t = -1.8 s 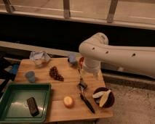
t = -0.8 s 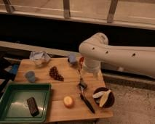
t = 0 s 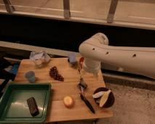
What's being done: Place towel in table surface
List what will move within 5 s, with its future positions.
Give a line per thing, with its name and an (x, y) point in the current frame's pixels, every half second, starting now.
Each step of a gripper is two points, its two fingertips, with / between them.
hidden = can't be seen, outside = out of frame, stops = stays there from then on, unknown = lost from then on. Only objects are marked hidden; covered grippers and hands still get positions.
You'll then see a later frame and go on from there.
robot's right gripper: (84, 75)/(100, 79) (78, 68)/(94, 71) (57, 58)/(74, 61) (55, 57)/(73, 60) (51, 59)/(68, 62) (45, 60)/(61, 62) (45, 60)/(61, 63) (43, 57)/(58, 59) (38, 53)/(53, 55) (32, 51)/(47, 54) (32, 50)/(46, 53)

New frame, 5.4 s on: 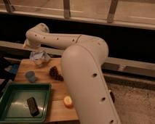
light blue-grey towel: (40, 57) (40, 57) (40, 57) (40, 57) (40, 57) (40, 57) (40, 56) (38, 55) (34, 53) (31, 50) (40, 53)
robot's right gripper: (26, 47)/(40, 50) (23, 46)/(37, 48) (21, 49)/(35, 51) (23, 50)/(36, 51) (26, 50)/(39, 52) (28, 52)/(40, 53) (33, 53)/(37, 54) (33, 53)/(36, 53) (27, 47)/(31, 47) (27, 44)/(31, 44) (38, 46)/(42, 47)

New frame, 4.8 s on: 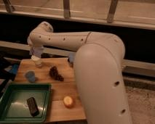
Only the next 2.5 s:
light blue-grey towel: (37, 52) (44, 54) (47, 58) (46, 62) (47, 62) (49, 64)
robot's right gripper: (33, 45)/(37, 45) (43, 47)/(47, 48) (43, 52)/(47, 53) (42, 56)/(50, 59) (39, 53)/(53, 59) (40, 50)/(54, 57)

